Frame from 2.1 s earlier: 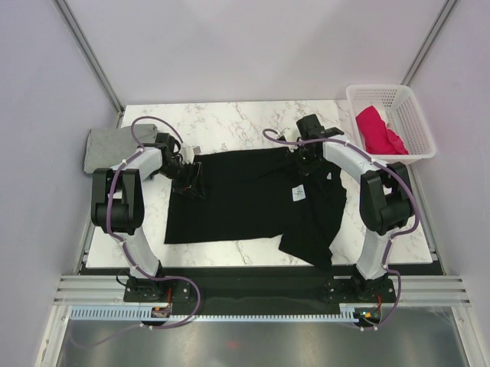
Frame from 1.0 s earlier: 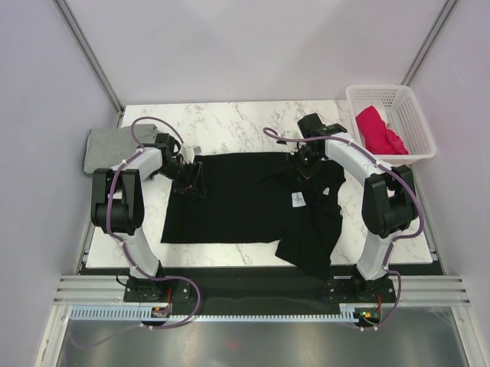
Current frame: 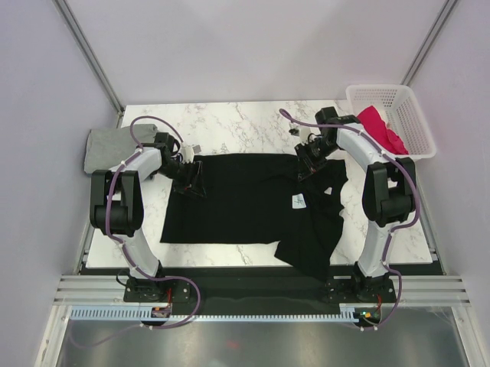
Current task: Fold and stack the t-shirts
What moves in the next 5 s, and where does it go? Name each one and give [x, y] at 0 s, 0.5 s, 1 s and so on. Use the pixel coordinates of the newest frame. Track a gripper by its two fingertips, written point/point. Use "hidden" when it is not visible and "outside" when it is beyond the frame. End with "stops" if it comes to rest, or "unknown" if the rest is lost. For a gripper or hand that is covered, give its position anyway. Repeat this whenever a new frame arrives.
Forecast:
black t-shirt: [262, 204] [262, 204] [262, 204] [262, 204] [262, 204] [262, 204] [262, 204] [265, 192] [270, 174] [271, 168] [271, 167]
robot's left gripper: [196, 196]/[207, 195] [196, 196]/[207, 195] [196, 196]/[207, 195] [196, 196]/[207, 195] [196, 196]/[207, 195] [196, 181]/[206, 181] [196, 173]/[206, 172] [196, 161]/[207, 160] [189, 149]/[201, 150] [177, 139]/[190, 141] [186, 127]/[200, 131]
robot's right gripper: [299, 179]/[301, 178] [300, 183]/[303, 181] [299, 185]/[300, 184] [300, 183]/[300, 183] [284, 187]/[285, 187] [314, 162]/[318, 161] [316, 173]/[321, 173] [328, 156]/[333, 156] [324, 133]/[330, 131] [326, 126]/[334, 122] [330, 117]/[343, 112]

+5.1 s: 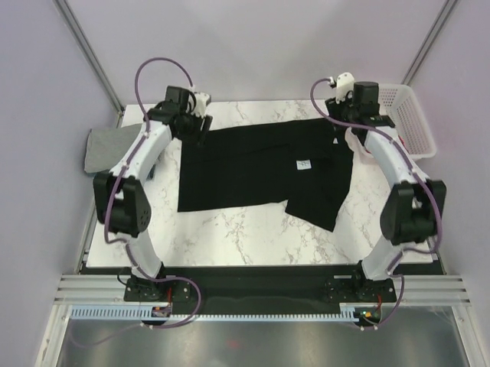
black t-shirt: [271, 167] [271, 167] [271, 167] [271, 167] [271, 167] [271, 167] [271, 167] [271, 167] [271, 167] [270, 165] [266, 157]
robot's left gripper: [190, 138]/[204, 143] [180, 181]/[195, 191] [180, 186]/[195, 196] [180, 185]/[195, 193] [181, 179]/[197, 188] [180, 190]/[195, 199] [170, 207]/[185, 215] [169, 210]/[182, 217] [179, 210]/[183, 213] [177, 207]/[177, 207] [176, 173]/[176, 173]
robot's right gripper: [331, 120]/[344, 114] [327, 213]/[333, 202] [311, 226]/[316, 213] [320, 226]/[324, 212] [326, 239]/[329, 225] [325, 228]/[326, 221] [326, 228]/[326, 228] [325, 228]/[325, 228] [326, 228]/[326, 228] [329, 213]/[329, 213] [332, 160]/[332, 160]

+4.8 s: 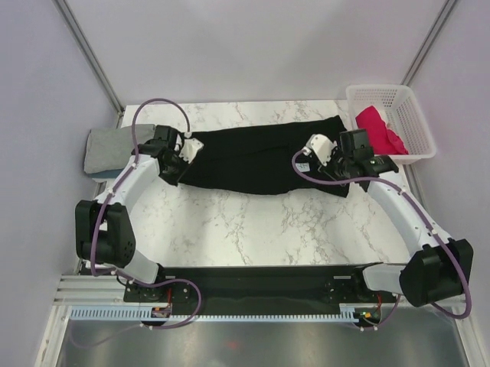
black t-shirt: [267, 158] [265, 153] [265, 149] [265, 149] [265, 149] [263, 150] [256, 155] [248, 162] [247, 163] [248, 164] [252, 169]
robot's left gripper: [176, 182]/[176, 182] [174, 161]/[174, 161] [178, 143]/[182, 146] [174, 142]/[184, 147] [190, 152]/[209, 156] [191, 163]/[209, 167] [197, 191]/[216, 196] [202, 204]/[221, 213] [202, 176]/[221, 186] [205, 180]/[223, 190] [221, 196]/[237, 211]
robot's right gripper: [332, 174]/[332, 174] [325, 137]/[325, 137] [313, 120]/[316, 116] [319, 117]/[337, 107] [298, 149]/[315, 146] [295, 145]/[311, 142] [285, 134]/[301, 132] [278, 132]/[294, 130] [297, 128]/[313, 130] [294, 138]/[310, 141] [291, 133]/[306, 136]

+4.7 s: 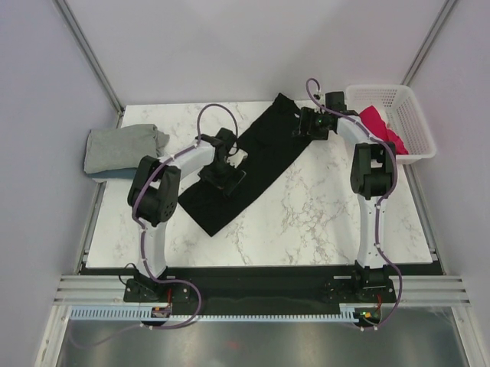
black t-shirt: [249, 165] [255, 173] [259, 176] [259, 176] [264, 175] [272, 174] stops
robot's left gripper: [210, 186]/[228, 198] [231, 202]/[245, 219] [241, 201]/[253, 223] [248, 213]/[260, 234] [247, 228]/[259, 247] [274, 230]/[287, 247] [264, 222]/[277, 242] [238, 203]/[257, 205] [237, 239]/[254, 233] [244, 239]/[257, 232] [251, 243]/[261, 238]
robot's right gripper: [293, 136]/[309, 139] [287, 129]/[302, 132] [278, 123]/[294, 124] [283, 124]/[299, 126] [282, 125]/[298, 126] [281, 121]/[297, 121] [297, 117]/[313, 120] [310, 170]/[321, 181] [301, 220]/[312, 236] [305, 229]/[318, 242] [303, 235]/[313, 246]

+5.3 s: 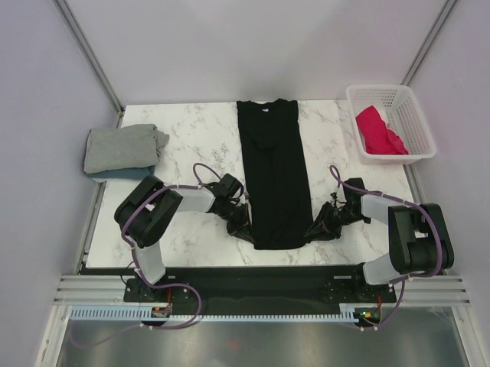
black t-shirt: [276, 174] [273, 159] [271, 147] [271, 142] [271, 142] [271, 142] [271, 143] [270, 145] [270, 153] [266, 164] [266, 156]
robot's left gripper: [256, 242]/[256, 242] [256, 209]/[256, 209] [255, 165]/[255, 165] [246, 148]/[248, 148] [232, 162]/[249, 157] [231, 192]/[246, 185] [244, 184]/[253, 179] [246, 185]/[250, 183] [245, 179]/[245, 179] [243, 190]/[243, 190] [234, 145]/[234, 145]
robot's right gripper: [304, 235]/[308, 238] [305, 221]/[305, 221] [298, 155]/[298, 155] [290, 138]/[292, 141] [311, 139]/[316, 146] [302, 173]/[308, 180] [299, 176]/[305, 183] [300, 181]/[300, 182] [304, 188]/[304, 188] [306, 183]/[306, 183] [292, 130]/[292, 130]

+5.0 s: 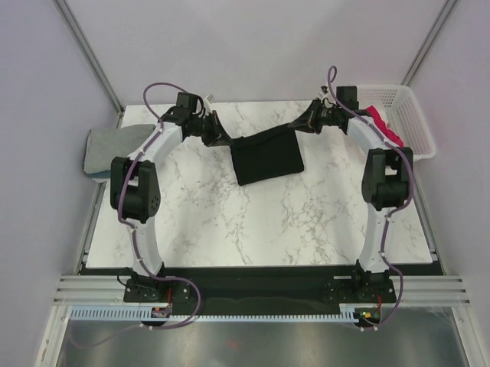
black t-shirt: [266, 155] [265, 154] [265, 154] [265, 154] [265, 154] [266, 154] [267, 154] [267, 154] [231, 150] [176, 143] [162, 136]
robot's left gripper: [233, 143]/[233, 143] [217, 126]/[235, 121] [225, 148]/[240, 144] [225, 159]/[241, 153] [225, 165]/[240, 156] [232, 162]/[243, 152] [238, 162]/[244, 155] [245, 162]/[245, 162] [210, 140]/[210, 140] [164, 130]/[164, 130] [146, 124]/[146, 124]
robot's right gripper: [290, 127]/[290, 127] [286, 114]/[294, 120] [291, 135]/[300, 141] [287, 126]/[294, 132] [267, 136]/[272, 144] [271, 145]/[277, 153] [271, 147]/[277, 155] [271, 148]/[278, 155] [289, 126]/[303, 127] [302, 134]/[317, 133] [307, 136]/[323, 136]

